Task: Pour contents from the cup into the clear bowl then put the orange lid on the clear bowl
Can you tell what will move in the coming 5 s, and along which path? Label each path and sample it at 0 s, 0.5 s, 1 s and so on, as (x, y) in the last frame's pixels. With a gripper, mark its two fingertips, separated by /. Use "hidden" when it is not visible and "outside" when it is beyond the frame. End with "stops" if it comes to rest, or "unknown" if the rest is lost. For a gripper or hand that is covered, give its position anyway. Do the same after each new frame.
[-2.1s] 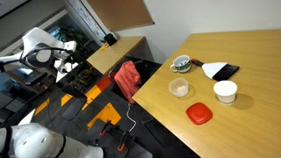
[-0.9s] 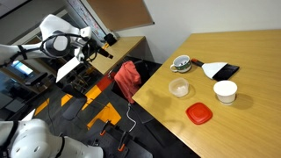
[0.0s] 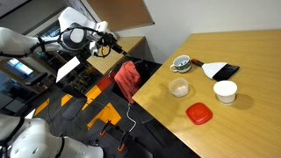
gripper: (126, 53)/(121, 49) (143, 49)/(139, 43) (159, 54)/(156, 47) (168, 61)/(165, 54) (169, 62)/(166, 55) (176, 68)/(173, 60) (180, 70)/(177, 62) (183, 68)/(181, 65) (184, 67)/(184, 66) (183, 68)/(183, 67) (184, 63)/(184, 62)

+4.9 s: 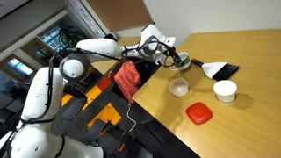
white and green cup: (181, 61) (182, 63) (183, 64) (182, 72) (180, 82) (179, 83) (176, 83) stops
gripper: (184, 64)/(183, 63) (185, 58)/(185, 57) (186, 59)/(185, 59) (183, 74)/(182, 73) (182, 79)/(182, 78) (181, 81)/(181, 81) (173, 81)/(174, 81) (164, 80)/(165, 80) (165, 80)/(166, 81) stops

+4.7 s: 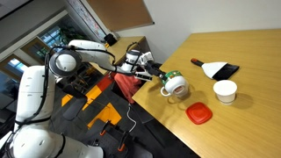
white and green cup: (174, 83) (176, 84) (175, 86) (171, 83) (170, 80) (173, 79) (174, 80) (172, 78) (172, 75) (173, 72) (168, 67)
gripper: (167, 80)/(168, 80) (167, 80)/(169, 80) (167, 82)/(168, 83) (162, 81)/(164, 81) (161, 76)/(162, 76) (164, 76)/(165, 76) (164, 76)/(166, 76) (162, 74)/(163, 74) (163, 73)/(164, 73) (163, 68)/(165, 69) (158, 64)/(159, 64)

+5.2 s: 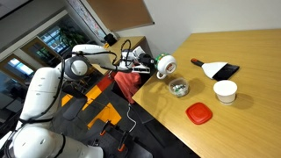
white and green cup: (166, 65) (164, 64) (164, 66) (164, 68) (163, 69) (162, 68) (160, 67) (161, 66) (163, 65) stops
gripper: (157, 63)/(158, 63) (158, 62)/(159, 62) (164, 62)/(164, 62) (165, 65)/(165, 65) (164, 67)/(164, 67) (163, 68)/(163, 67) (163, 68)/(162, 67) (163, 67)/(163, 66) (166, 67)/(166, 66) (168, 64)/(166, 63) (169, 61)/(165, 58)

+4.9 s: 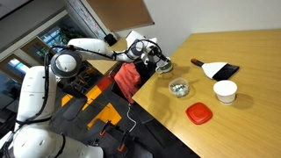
gripper: (169, 61)/(165, 58) (168, 63)/(164, 60) (169, 68)/(164, 66) (169, 69)/(163, 67) (172, 72)/(167, 69) (181, 84)/(173, 77) (185, 93)/(175, 84) (186, 98)/(177, 88) (188, 99)/(179, 90) (192, 102)/(183, 92) (196, 106)/(187, 96)

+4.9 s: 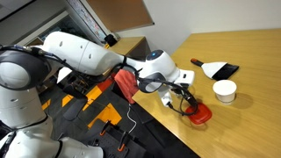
orange square lid: (199, 113) (199, 113) (199, 113) (199, 113) (199, 113) (199, 113) (198, 113) (199, 113) (195, 110) (185, 100) (173, 89)
gripper: (196, 106)/(187, 95) (195, 110)/(187, 99) (194, 109)/(188, 102) (193, 109)/(187, 101) (192, 107)/(188, 101) (194, 105)/(190, 100) (195, 105)/(191, 101) (195, 104)/(194, 103) (194, 101)/(193, 100) (182, 94)/(182, 93) (171, 82)/(171, 81)

